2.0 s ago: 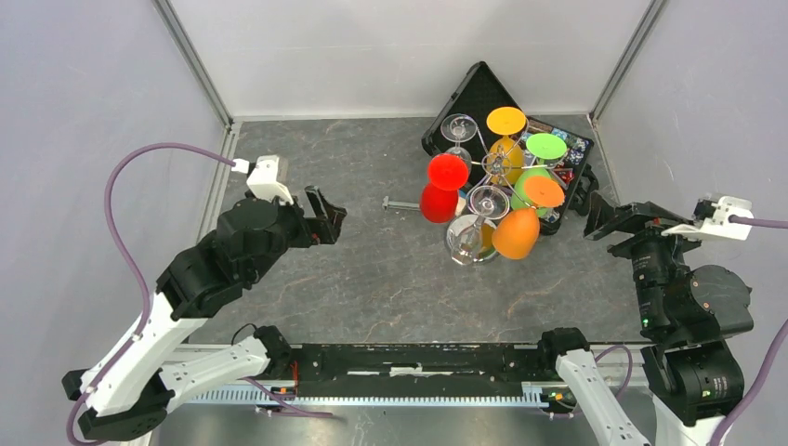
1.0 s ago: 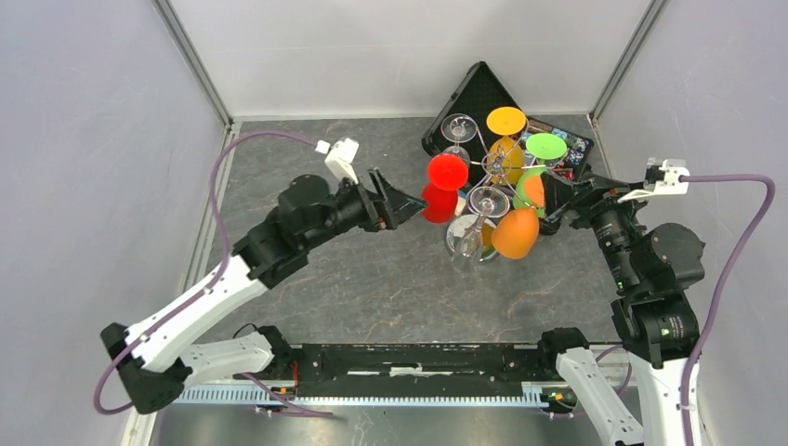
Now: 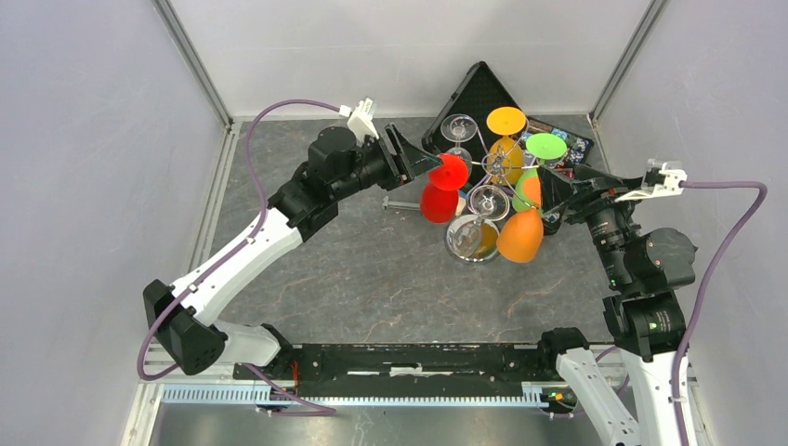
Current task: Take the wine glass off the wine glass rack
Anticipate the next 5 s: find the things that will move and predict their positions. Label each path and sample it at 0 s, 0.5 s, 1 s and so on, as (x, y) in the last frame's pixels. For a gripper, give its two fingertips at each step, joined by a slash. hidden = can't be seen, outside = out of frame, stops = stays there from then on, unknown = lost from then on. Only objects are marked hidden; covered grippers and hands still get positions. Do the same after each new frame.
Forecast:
red wine glass: (443, 190) (443, 190) (445, 190) (439, 188) (430, 178) (432, 170) (443, 174) (443, 168) (445, 178) (445, 179) (440, 186)
robot's left gripper: (427, 168)/(441, 162) (432, 176)/(440, 171) (438, 171)/(438, 171) (434, 169)/(434, 169) (431, 165)/(431, 165) (431, 157)/(431, 157) (444, 165)/(444, 165) (443, 173)/(443, 173) (452, 175)/(452, 175) (451, 178)/(451, 178) (446, 184)/(446, 184)
robot's right gripper: (541, 164)/(575, 163) (536, 165)/(569, 164) (536, 168)/(568, 166) (536, 169)/(568, 168) (537, 169)/(569, 168) (538, 170)/(570, 169) (537, 170)/(570, 169) (529, 175)/(563, 171) stops

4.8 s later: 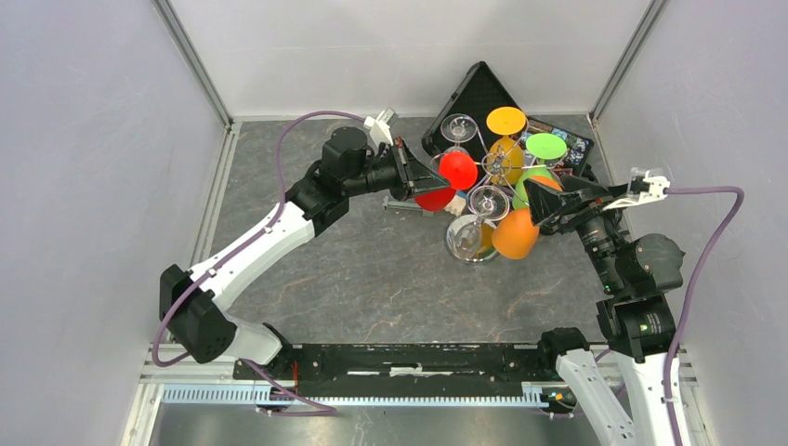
red wine glass: (445, 181) (435, 190) (424, 200) (409, 209) (407, 201) (408, 181) (404, 177) (402, 176) (399, 181) (396, 180) (401, 165)
robot's left gripper: (449, 183)/(449, 183) (440, 191)/(440, 191) (426, 199)/(426, 199) (406, 212)/(406, 212) (405, 202)/(405, 202) (403, 180)/(403, 180) (398, 174)/(398, 174) (392, 172)/(392, 172) (390, 174)/(390, 174) (385, 175)/(384, 172) (366, 181)/(366, 170)
robot's right gripper: (527, 178)/(561, 173) (522, 182)/(556, 174) (509, 194)/(541, 178) (486, 242)/(500, 204) (480, 183)/(496, 147) (435, 216)/(441, 168) (410, 206)/(416, 161) (400, 189)/(406, 157) (389, 182)/(391, 168) (390, 169)/(390, 169) (412, 129)/(412, 129)

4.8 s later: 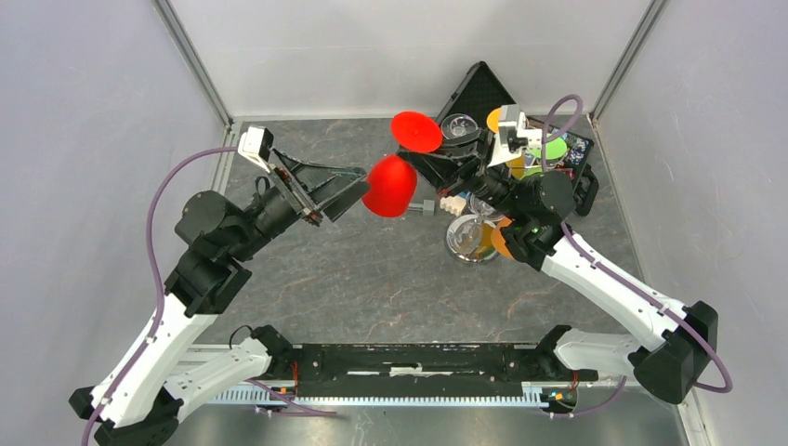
red wine glass: (399, 168) (404, 160) (410, 152) (402, 145) (368, 109) (308, 135) (305, 166) (292, 172) stops
robot's left gripper: (370, 181)/(367, 169) (364, 179)/(372, 172) (385, 167)/(384, 165) (385, 162)/(385, 162) (361, 126)/(361, 126) (317, 154)/(317, 154) (320, 169)/(320, 169) (307, 166)/(307, 166) (304, 170)/(305, 170) (287, 151)/(312, 148) (285, 132)/(318, 123)
robot's right gripper: (401, 145)/(401, 145) (433, 111)/(433, 111) (431, 116)/(431, 116) (432, 121)/(434, 116) (420, 147)/(424, 125) (444, 152)/(467, 130) (494, 152)/(528, 140) (508, 167)/(546, 157) (527, 181)/(568, 170) (519, 183)/(558, 174) (498, 180)/(532, 173)

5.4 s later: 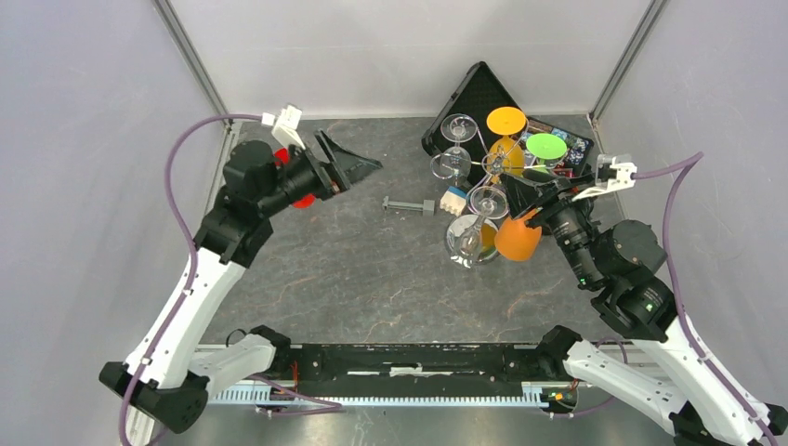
robot's left gripper: (360, 172)/(379, 163) (432, 207)/(445, 199) (470, 223)/(481, 215) (472, 208)/(480, 201) (476, 197)/(485, 189) (469, 191)/(482, 182) (476, 196)/(491, 188) (480, 205)/(494, 198) (480, 202)/(491, 197) (484, 199)/(484, 199) (478, 202)/(478, 202)
robot's right gripper: (500, 171)/(521, 168) (494, 176)/(514, 172) (500, 184)/(518, 180) (515, 185)/(531, 182) (523, 188)/(540, 186) (522, 189)/(538, 186) (523, 190)/(540, 187) (525, 189)/(542, 187) (530, 188)/(546, 187) stops

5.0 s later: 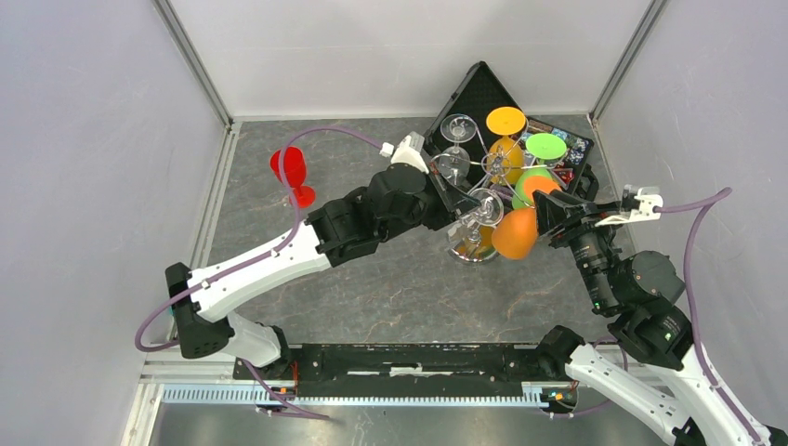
clear wine glass: (473, 219) (471, 216) (470, 210) (485, 217) (479, 232) (460, 241) (439, 236) (434, 235) (442, 231) (461, 220) (474, 207)
robot's left gripper: (478, 202)/(478, 202) (469, 195)/(469, 195) (471, 185)/(471, 185) (496, 197)/(496, 197) (491, 210)/(491, 210) (459, 232)/(459, 232) (425, 224)/(425, 224) (427, 227)/(427, 227) (429, 225)/(429, 225) (404, 221)/(413, 209) (408, 226)/(415, 215)
robot's right gripper: (533, 189)/(549, 188) (532, 189)/(549, 188) (527, 189)/(552, 188) (524, 190)/(557, 189) (539, 201)/(574, 194) (471, 253)/(495, 208) (441, 276)/(448, 224) (426, 255)/(429, 225) (423, 238)/(423, 238) (435, 218)/(435, 218) (499, 171)/(499, 171)

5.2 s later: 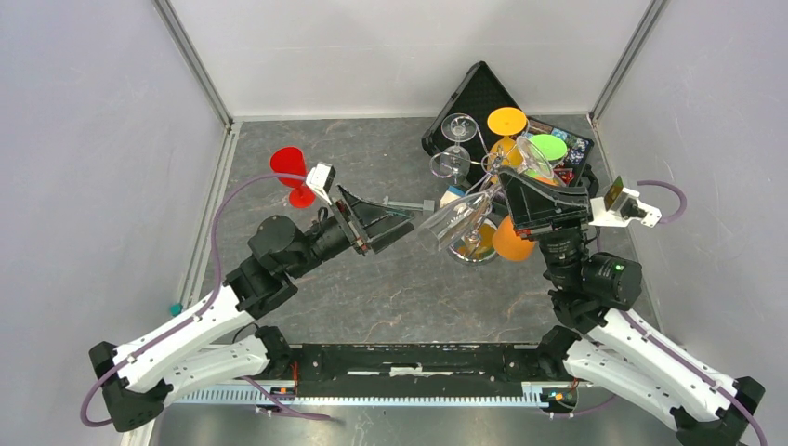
clear wine glass: (478, 203) (474, 192) (468, 196) (464, 196) (458, 190) (430, 180) (377, 173) (325, 166) (323, 171) (333, 178) (336, 176)
robot's left gripper: (413, 224)/(414, 213) (421, 218)/(414, 211) (426, 213)/(422, 210) (424, 209)/(424, 209) (420, 205)/(420, 205) (413, 186)/(413, 186) (372, 156)/(372, 156) (332, 170)/(332, 170) (337, 175)/(337, 175) stops
robot's right gripper: (499, 167)/(499, 167) (497, 156)/(497, 156) (504, 160)/(504, 160) (506, 161)/(506, 161) (488, 167)/(489, 158) (468, 172)/(472, 154) (456, 178)/(463, 160) (473, 182)/(483, 162) (481, 184)/(493, 167) (513, 192)/(546, 166) (533, 209)/(574, 186)

